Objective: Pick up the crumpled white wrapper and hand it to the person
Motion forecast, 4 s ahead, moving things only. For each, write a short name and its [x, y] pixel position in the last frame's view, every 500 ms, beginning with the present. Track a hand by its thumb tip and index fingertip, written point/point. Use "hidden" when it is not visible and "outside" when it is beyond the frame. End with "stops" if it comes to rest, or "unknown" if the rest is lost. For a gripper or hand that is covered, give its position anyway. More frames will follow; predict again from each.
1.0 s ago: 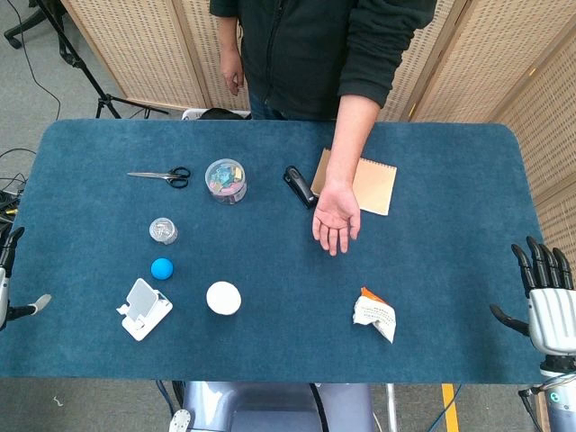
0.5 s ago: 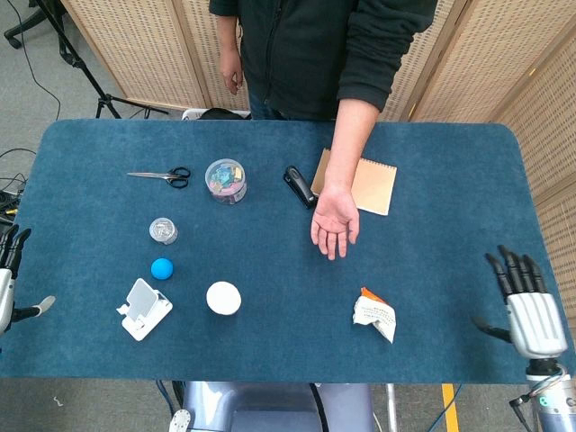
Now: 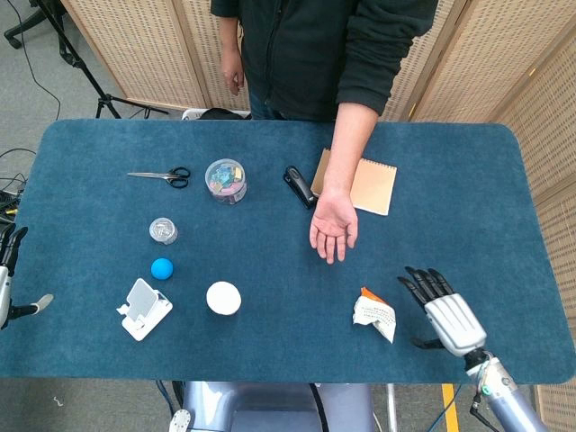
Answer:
crumpled white and orange wrapper: [375, 313] [373, 314] [372, 315] [363, 290] [341, 249] [324, 232] stops
right robot hand: [412, 340]/[399, 277] [389, 340]/[364, 287] [382, 328]/[365, 295] [373, 305]/[359, 268] [354, 264]/[338, 223] [338, 243]/[320, 199] [351, 238]/[338, 186] [408, 264]/[407, 204] [452, 288]/[460, 224]

